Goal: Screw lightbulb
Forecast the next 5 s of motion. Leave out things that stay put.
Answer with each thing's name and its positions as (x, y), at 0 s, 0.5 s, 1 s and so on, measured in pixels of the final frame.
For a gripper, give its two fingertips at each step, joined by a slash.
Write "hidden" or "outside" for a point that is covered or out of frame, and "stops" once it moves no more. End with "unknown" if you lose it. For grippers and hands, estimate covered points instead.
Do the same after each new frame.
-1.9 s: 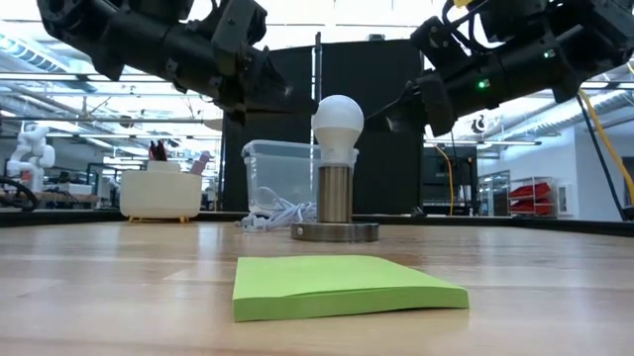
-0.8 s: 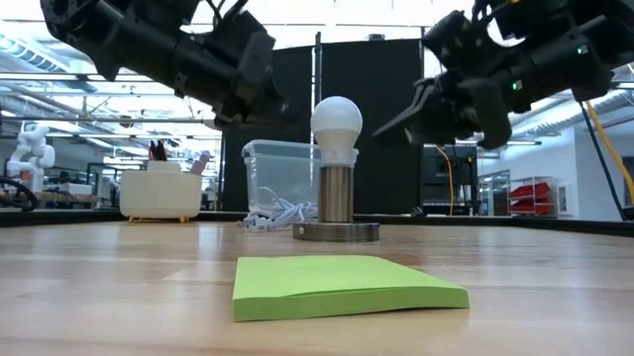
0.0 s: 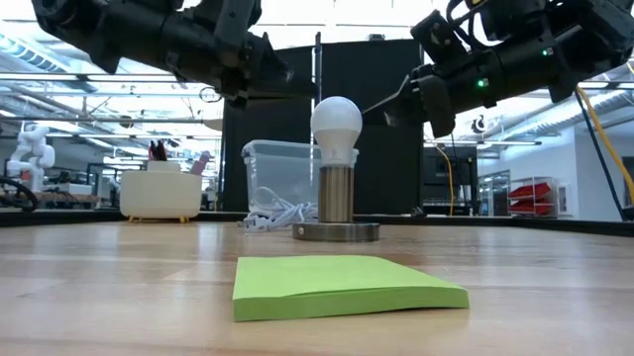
white light bulb: (337, 130) (338, 131) (337, 131) (337, 132) (336, 131) (329, 130) (323, 130) (325, 131) (328, 132) (325, 132) (322, 130)
metal lamp base: (336, 208) (339, 208) (337, 208) (337, 208) (335, 208) (329, 207) (322, 207) (324, 207) (327, 208) (326, 208) (318, 208)
robot's left gripper: (318, 86)/(318, 85) (318, 124)/(318, 124) (308, 136)/(308, 135) (308, 95)/(308, 95) (313, 99)/(313, 99) (310, 116)/(310, 116) (302, 118)/(302, 118) (304, 61)/(304, 61) (310, 118)/(310, 118) (304, 132)/(304, 132) (299, 137)/(299, 137)
robot's right gripper: (358, 118)/(358, 118) (357, 114)/(357, 114) (363, 120)/(363, 120) (367, 140)/(367, 140) (351, 121)/(351, 121) (355, 123)/(355, 123) (361, 131)/(361, 131) (353, 123)/(353, 123) (344, 113)/(344, 113) (348, 120)/(348, 120) (357, 135)/(357, 135)

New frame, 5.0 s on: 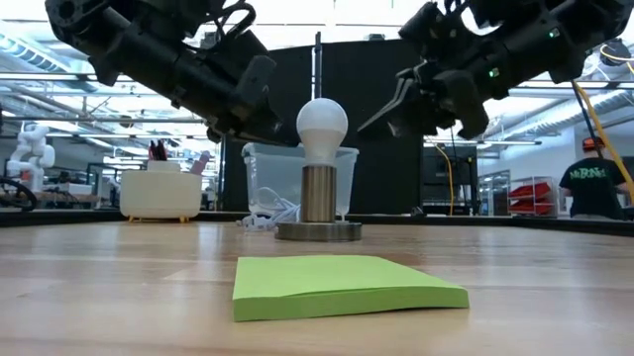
robot's left gripper: (299, 137)/(299, 137) (290, 72)/(290, 72) (305, 100)/(305, 100) (300, 125)/(300, 125) (283, 154)/(283, 154) (284, 98)/(284, 98) (297, 107)/(297, 107) (297, 114)/(297, 114) (293, 123)/(293, 123) (291, 100)/(291, 100) (300, 85)/(300, 85)
robot's right gripper: (357, 135)/(357, 135) (352, 138)/(352, 138) (342, 123)/(342, 123) (343, 119)/(343, 119) (351, 130)/(351, 130) (352, 138)/(352, 138) (346, 128)/(346, 128) (341, 119)/(341, 119) (347, 119)/(347, 119) (354, 137)/(354, 137) (341, 118)/(341, 118)

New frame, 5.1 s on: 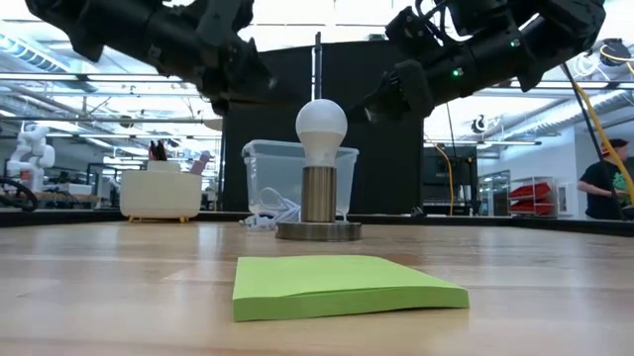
white light bulb: (321, 131) (322, 132) (316, 132) (316, 132) (317, 132) (317, 132) (308, 133) (308, 133) (311, 134) stops
metal lamp base: (319, 208) (319, 208) (314, 208) (314, 208) (314, 208) (314, 208) (306, 207) (306, 207) (310, 207) (314, 207) (315, 207)
bundled white power cord: (275, 213) (275, 213) (275, 213) (276, 213) (277, 213) (278, 213) (358, 215) (369, 215) stops
robot's left gripper: (301, 97)/(301, 97) (303, 112)/(303, 112) (285, 149)/(285, 149) (285, 114)/(285, 114) (292, 108)/(292, 108) (296, 128)/(296, 128) (290, 136)/(290, 136) (287, 140)/(287, 140) (295, 83)/(295, 83) (298, 120)/(298, 120) (297, 123)/(297, 123)
robot's right gripper: (340, 116)/(340, 116) (340, 117)/(340, 117) (346, 123)/(346, 123) (345, 153)/(345, 153) (323, 135)/(323, 135) (323, 137)/(323, 137) (331, 150)/(331, 150) (338, 154)/(338, 154) (330, 141)/(330, 141) (329, 136)/(329, 136) (334, 140)/(334, 140)

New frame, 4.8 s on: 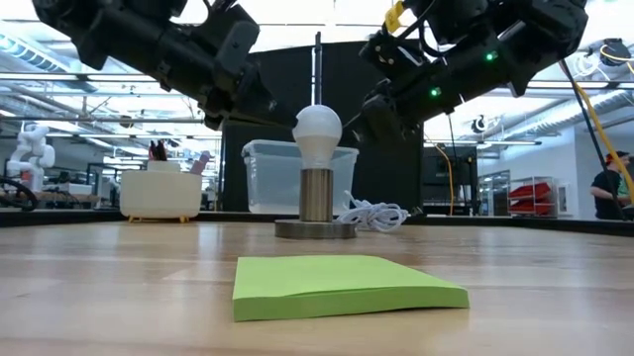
white light bulb: (317, 135) (315, 134) (312, 132) (310, 131) (311, 131) (310, 131) (305, 130) (306, 130) (307, 130) (314, 133) (325, 135)
bundled white power cord: (372, 215) (374, 216) (375, 217) (375, 218) (375, 218) (373, 218) (369, 218) (369, 218) (369, 218) (362, 217) (350, 217)
robot's left gripper: (297, 122)/(297, 122) (294, 125)/(294, 125) (291, 128)/(291, 128) (276, 76)/(276, 76) (288, 108)/(288, 108) (288, 121)/(288, 121) (282, 121)/(282, 121) (278, 77)/(278, 77) (290, 114)/(290, 114) (289, 120)/(289, 120) (287, 114)/(287, 114)
robot's right gripper: (332, 138)/(332, 138) (335, 144)/(335, 144) (337, 139)/(337, 139) (342, 144)/(342, 144) (333, 127)/(333, 127) (336, 128)/(336, 128) (339, 133)/(339, 133) (334, 129)/(334, 129) (331, 118)/(331, 118) (334, 122)/(334, 122) (341, 131)/(341, 131)

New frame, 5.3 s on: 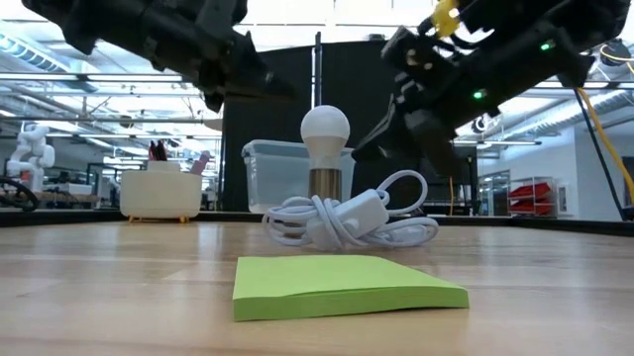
white light bulb: (325, 135) (325, 135) (325, 135) (324, 135) (323, 133) (323, 133) (324, 133) (324, 133) (324, 134) (339, 133) (334, 135)
metal lamp base: (325, 207) (325, 207) (326, 207) (324, 207) (321, 207) (321, 207) (323, 207) (323, 207) (323, 207) (339, 207) (334, 207)
bundled white power cord: (350, 217) (350, 217) (340, 217) (278, 217) (236, 217) (237, 217) (240, 217) (240, 217) (243, 217) (254, 217) (254, 217)
robot's left gripper: (297, 91)/(297, 91) (306, 112)/(306, 112) (304, 123)/(304, 123) (300, 128)/(300, 128) (297, 134)/(297, 134) (287, 169)/(288, 169) (299, 195)/(310, 194) (306, 185)/(321, 180) (319, 198)/(335, 193) (347, 211)/(365, 209) (340, 209)/(356, 207)
robot's right gripper: (352, 154)/(352, 154) (345, 145)/(345, 145) (344, 138)/(344, 138) (346, 141)/(346, 141) (348, 141)/(348, 141) (356, 150)/(356, 150) (357, 152)/(357, 152) (356, 152)/(356, 152) (354, 148)/(354, 148) stops

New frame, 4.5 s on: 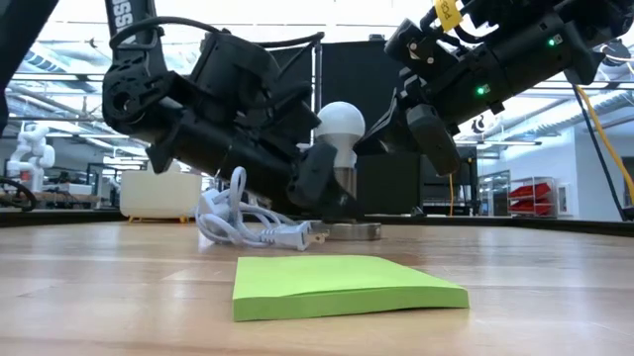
white light bulb: (339, 133) (334, 135) (330, 136) (332, 134) (331, 133) (330, 133) (332, 133) (334, 132) (338, 128) (344, 125) (348, 122)
robot's left gripper: (347, 211)/(365, 209) (340, 209)/(356, 207) (335, 213)/(352, 212) (337, 216)/(353, 216) (334, 216)/(356, 214) (335, 212)/(360, 209) (340, 212)/(363, 208) (340, 212)/(363, 208) (340, 211)/(364, 208) (344, 213)/(367, 209) (352, 212)/(372, 208)
robot's right gripper: (354, 148)/(354, 148) (355, 147)/(355, 147) (345, 120)/(347, 120) (328, 91)/(346, 99) (325, 75)/(344, 85) (329, 58)/(350, 76) (324, 80)/(345, 97) (322, 94)/(341, 112) (324, 110)/(336, 122) (325, 111)/(328, 124) (333, 99)/(325, 120)

